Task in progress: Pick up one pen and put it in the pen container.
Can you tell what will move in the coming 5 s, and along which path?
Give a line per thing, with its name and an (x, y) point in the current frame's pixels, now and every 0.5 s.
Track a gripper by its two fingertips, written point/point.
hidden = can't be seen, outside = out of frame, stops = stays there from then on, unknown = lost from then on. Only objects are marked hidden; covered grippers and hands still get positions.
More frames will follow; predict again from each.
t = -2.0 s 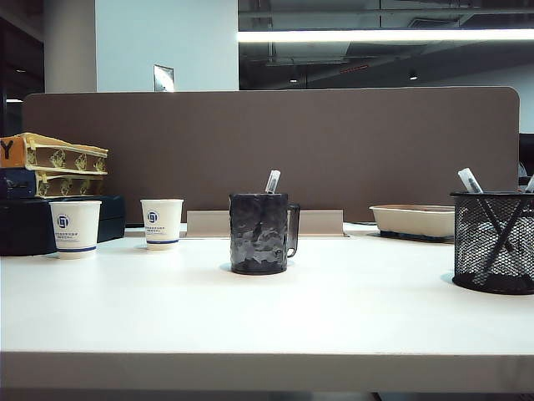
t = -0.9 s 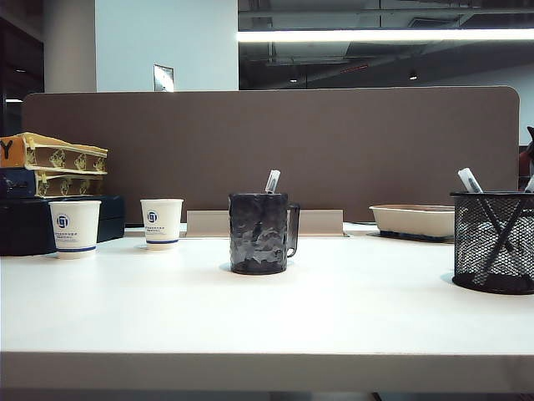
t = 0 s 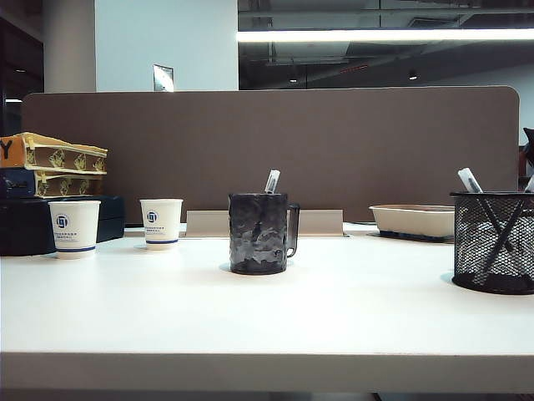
robot's left gripper: outside outside (52, 33)/(59, 29) (107, 71)/(113, 68) (143, 111)/(149, 108) (158, 124)/(164, 121) (184, 124)/(190, 121) (185, 131)/(194, 126) (203, 129)/(211, 124) (203, 146)/(211, 143) (203, 153)/(211, 150)
robot's right gripper: outside outside outside/(457, 1) (416, 38)/(423, 43) (394, 61)/(401, 65) (361, 88)/(368, 95) (330, 95)/(340, 104) (297, 107)/(307, 116) (283, 130)/(299, 143) (277, 153)/(293, 166) (267, 151)/(281, 163)

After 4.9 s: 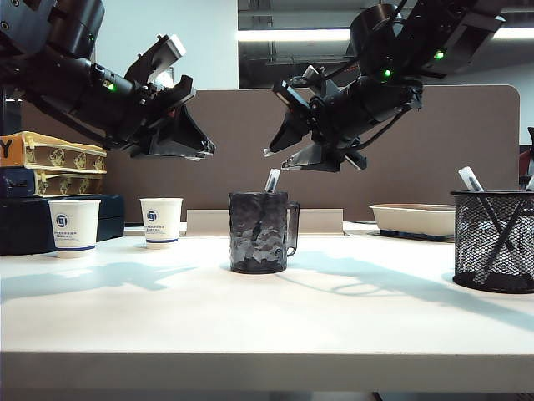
black pen with white ends: (260, 216) (260, 216) (260, 216) (259, 217) (259, 218) (256, 213) (264, 192) (273, 161) (309, 135) (337, 109) (412, 92)
robot's left gripper: (203, 153)/(211, 150) (203, 152)/(211, 149) (203, 152)/(211, 149) (203, 152)/(211, 148) (203, 152)/(211, 149) (201, 135)/(208, 132) (191, 132)/(194, 131) (159, 130)/(164, 129) (133, 104)/(139, 103) (101, 106)/(106, 105) (68, 97)/(74, 95)
robot's right gripper: (267, 150)/(282, 163) (266, 169)/(280, 181) (258, 173)/(273, 186) (254, 177)/(264, 185) (257, 186)/(262, 190) (258, 179)/(262, 182) (268, 160)/(270, 162) (273, 126)/(275, 129) (301, 98)/(304, 101) (325, 71)/(328, 74) (391, 58)/(394, 60)

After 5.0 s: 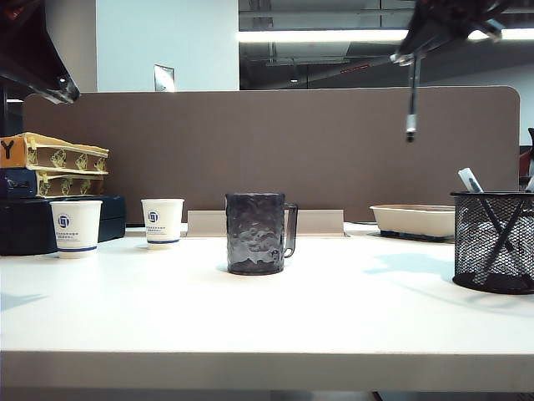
black pen with white ends: (414, 92) (462, 94) (488, 154) (492, 196) (490, 218) (483, 221) stops
robot's left gripper: (68, 96)/(74, 95) (54, 86)/(60, 85) outside/(3, 81) outside outside outside outside outside outside outside outside
robot's right gripper: (394, 57)/(397, 59) (433, 53)/(437, 54) (454, 107)/(459, 108) (454, 153)/(459, 153) (451, 182)/(456, 183) (443, 193)/(451, 194) (440, 180)/(453, 182) (454, 105)/(467, 108) (473, 48)/(487, 52) (507, 23)/(522, 27) outside

